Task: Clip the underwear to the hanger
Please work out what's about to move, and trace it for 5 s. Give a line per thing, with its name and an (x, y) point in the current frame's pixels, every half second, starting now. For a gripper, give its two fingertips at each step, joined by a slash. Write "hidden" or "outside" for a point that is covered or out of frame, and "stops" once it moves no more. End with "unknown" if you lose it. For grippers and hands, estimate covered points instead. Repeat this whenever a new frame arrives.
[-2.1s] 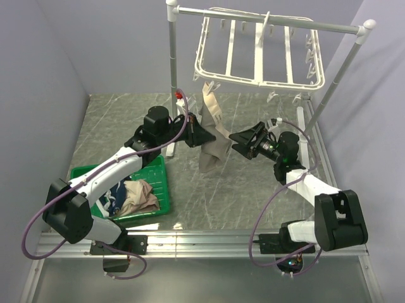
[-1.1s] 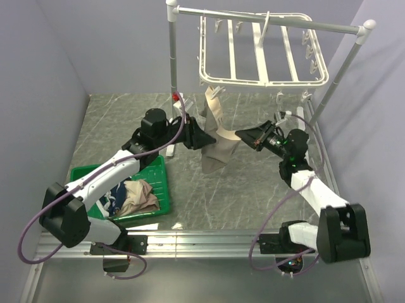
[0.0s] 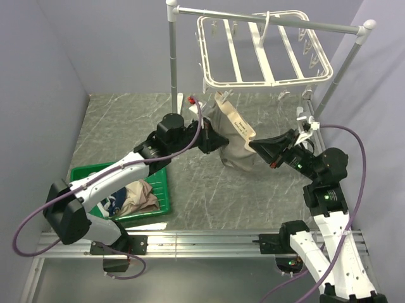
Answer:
grey underwear with beige waistband: (234, 133) (236, 134) (237, 129) (240, 131) (243, 133) (247, 134) (251, 134) (250, 133) (245, 133) (234, 125) (226, 128)
white clip hanger: (262, 49) (262, 48) (263, 49) (262, 48) (262, 48) (260, 47) (259, 47) (260, 47) (261, 47) (269, 46) (271, 46)
robot's left gripper: (228, 141)/(228, 141) (239, 135)/(239, 135) (244, 134)/(244, 134) (227, 133)/(229, 135) (211, 130)/(216, 135) (207, 128)/(213, 137) (215, 116)/(223, 134) (230, 106)/(239, 120) (223, 94)/(233, 103) (211, 86)/(222, 94) (207, 86)/(219, 98)
robot's right gripper: (250, 141)/(250, 141) (226, 158)/(226, 158) (227, 156)/(227, 156) (233, 149)/(233, 149) (228, 148)/(236, 143) (241, 138)/(252, 129) (275, 112)/(290, 109) (293, 99)/(309, 98) (299, 94)/(313, 93) (297, 89)/(309, 87) (288, 89)/(295, 87)

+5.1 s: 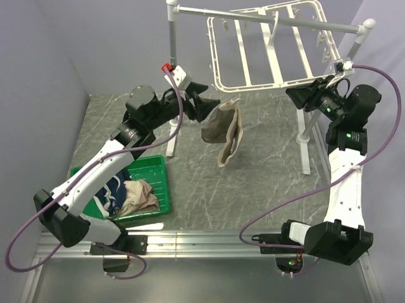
grey underwear with beige waistband: (225, 129) (219, 123) (213, 118) (212, 116) (213, 117) (219, 121) (219, 128) (219, 129) (218, 129) (215, 128) (213, 126)
white clip hanger: (271, 46) (271, 47) (272, 47) (271, 46) (270, 46) (269, 46) (268, 48) stops
robot's left gripper: (208, 88)/(220, 101) (247, 112)/(256, 126) (267, 101)/(278, 113) (271, 101)/(279, 109) (278, 102)/(278, 102) (279, 102)/(280, 103) (277, 99)/(277, 99) (276, 103)/(277, 103) (277, 104)/(277, 105) (274, 102)/(279, 110) (243, 118)/(245, 147)
robot's right gripper: (287, 89)/(293, 88) (280, 92)/(282, 91) (280, 92)/(283, 92) (278, 95)/(281, 95) (278, 96)/(281, 96) (281, 90)/(291, 92) (278, 92)/(288, 94) (277, 90)/(286, 92) (277, 91)/(284, 92) (280, 91)/(281, 91) (280, 90)/(281, 91)

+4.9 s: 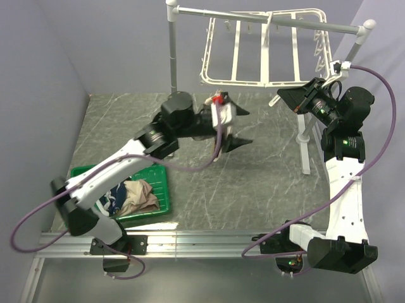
white clip hanger: (266, 48) (262, 47) (260, 47) (259, 47) stops
robot's left gripper: (249, 115)/(252, 141) (225, 156)/(210, 176) (216, 158)/(201, 168) (214, 143)/(200, 152) (214, 136)/(202, 145) (212, 135)/(200, 144) (208, 136)/(197, 145) (210, 129)/(201, 141) (209, 118)/(200, 128) (204, 105)/(198, 115) (211, 107)/(205, 117)

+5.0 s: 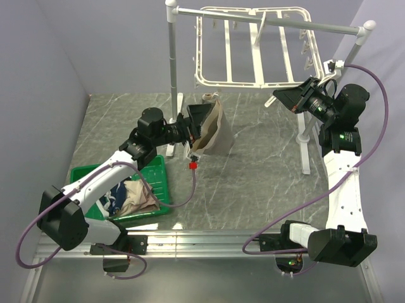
robot's left gripper: (211, 107)/(204, 117) (215, 111)/(207, 121) (221, 117)/(211, 128) (224, 125)/(209, 136) (230, 137)/(212, 146) (232, 140)/(213, 149) (235, 145)/(216, 153) (234, 144)/(215, 152) (237, 142)/(217, 150) (236, 144)/(222, 150) (230, 144)/(230, 144)

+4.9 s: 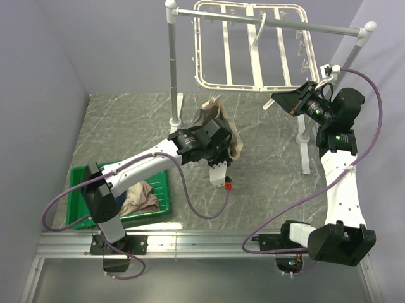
robot's left gripper: (228, 145)/(228, 145) (234, 149)/(220, 154) (238, 143)/(219, 151) (236, 135)/(225, 139) (231, 138)/(231, 138) (241, 132)/(241, 132) (232, 143)/(229, 146) (231, 146)/(222, 153) (233, 146)/(221, 154) (230, 150)/(218, 157) (225, 154)/(218, 157)

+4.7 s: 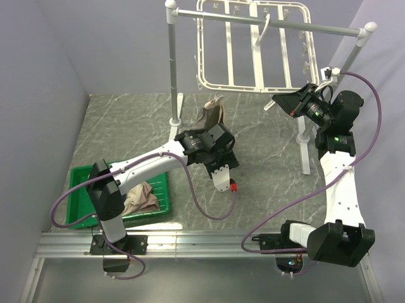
grey underwear with beige waistband: (212, 126) (211, 125) (211, 125) (220, 123) (226, 124) (226, 122) stops
robot's left gripper: (230, 151)/(217, 157) (226, 153)/(217, 157) (221, 155)/(221, 155) (241, 142)/(241, 142) (248, 121)/(248, 121) (251, 116)/(251, 116) (251, 109)/(251, 109) (252, 108)/(252, 108) (254, 106)/(254, 106) stops
robot's right gripper: (274, 97)/(275, 97) (274, 97)/(275, 97) (274, 97)/(275, 97) (274, 97)/(275, 97) (274, 98)/(275, 98) (274, 98)/(275, 98) (272, 99)/(273, 99) (271, 99)/(272, 98) (270, 99)/(271, 98) (268, 99)/(269, 98) (265, 101)/(269, 100)

